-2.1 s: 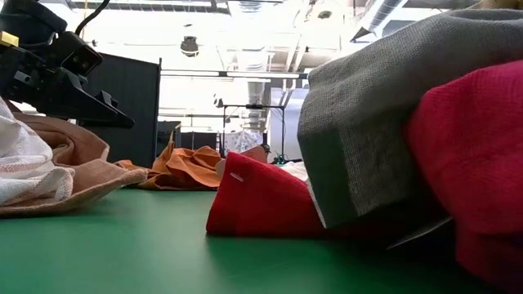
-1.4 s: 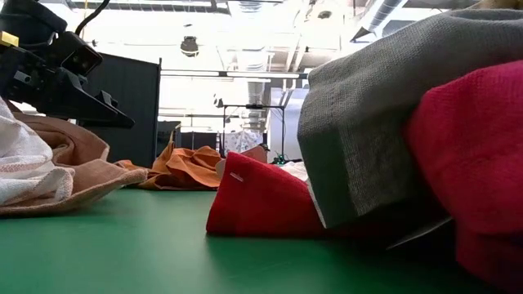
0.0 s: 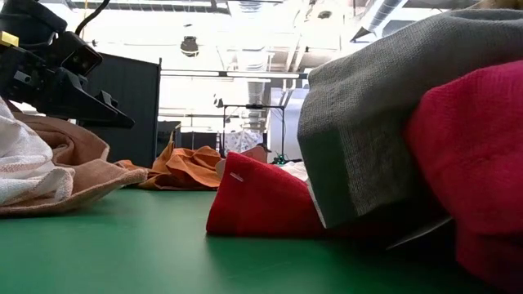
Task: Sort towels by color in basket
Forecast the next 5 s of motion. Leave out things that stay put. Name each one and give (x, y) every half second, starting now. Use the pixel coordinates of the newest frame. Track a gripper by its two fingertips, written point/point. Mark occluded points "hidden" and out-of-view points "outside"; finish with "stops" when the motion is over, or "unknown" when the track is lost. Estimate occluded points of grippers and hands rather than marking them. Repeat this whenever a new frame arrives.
robot's right gripper: (472, 35)/(470, 36) (472, 34)/(470, 35) (472, 34)/(470, 35) (472, 35)/(470, 35) (472, 26)/(469, 27) (472, 25)/(469, 27) (472, 13)/(469, 16) outside outside outside outside

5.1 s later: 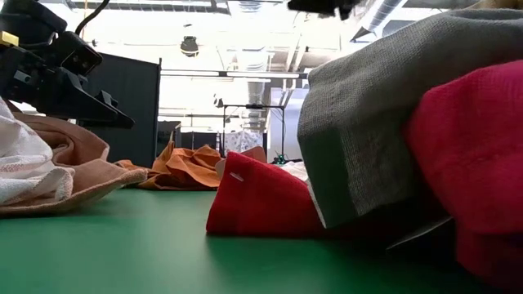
orange towel: (212, 167) (212, 167) (212, 167) (213, 167) (218, 167) (222, 167) (232, 139) (252, 118) (267, 124) (249, 162) (249, 166)
robot's right gripper: outside/(287, 7) (237, 61)/(246, 68) (217, 117)/(229, 118) (223, 167)/(235, 165) (231, 182)/(239, 178) (250, 185)/(250, 185) (251, 85)/(251, 85) outside (249, 59)/(249, 59) (266, 121)/(266, 121) (275, 134)/(274, 132)

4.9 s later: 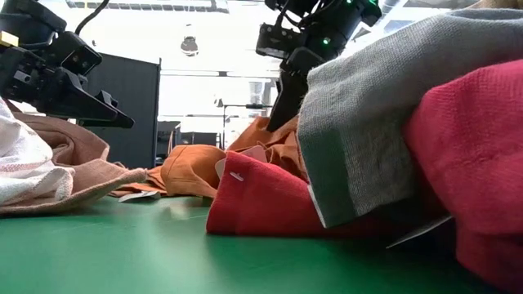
orange towel: (249, 165) (249, 171) (251, 175) (263, 166) (285, 126) (336, 84) (376, 98) hidden hidden hidden hidden
robot's right gripper: (271, 128)/(270, 127) (282, 165)/(283, 160) (287, 187)/(290, 180) (274, 199)/(275, 197) (290, 105)/(290, 105) (352, 50)/(353, 50) (406, 77)/(407, 77) (427, 124)/(428, 124) (431, 157)/(433, 155) (426, 145)/(433, 141) (421, 122)/(432, 119)

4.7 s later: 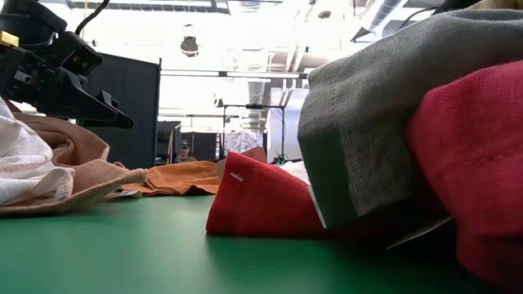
robot's left gripper: (128, 128)/(113, 122) (128, 128)/(113, 122) (128, 128)/(113, 122) (128, 128)/(113, 122) (128, 128)/(113, 122) (128, 128)/(113, 122) (128, 128)/(113, 122) (134, 127)/(123, 119) (139, 117)/(129, 107) (148, 112)/(136, 100) (156, 118)/(140, 104)
robot's right gripper: (424, 135)/(434, 131) (411, 110)/(422, 110) (359, 62)/(363, 70) (328, 65)/(329, 73) (313, 86)/(316, 92) (310, 82)/(313, 88) (303, 64)/(305, 73) (319, 18)/(311, 40) (366, 8)/(346, 38) (370, 9)/(351, 46) outside/(391, 49)

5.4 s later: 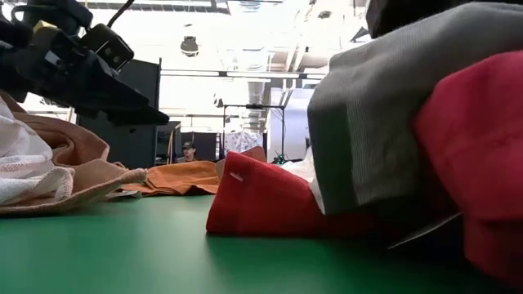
gray towel: (412, 103) (413, 105) (402, 114) stops
robot's left gripper: (166, 121)/(149, 107) (172, 132)/(155, 120) (169, 138)/(152, 126) (166, 143)/(149, 133) (165, 145)/(147, 135) (163, 149)/(145, 140) (162, 150)/(144, 141) (160, 153)/(143, 145) stops
robot's right gripper: (485, 96)/(439, 137) (475, 174)/(447, 180) (386, 69)/(384, 70) (364, 26)/(364, 26) (366, 43)/(367, 42) (390, 72)/(391, 71) (402, 86)/(402, 85) (401, 88)/(402, 87) (403, 98)/(404, 98) (421, 143)/(422, 142) (422, 146)/(426, 144)

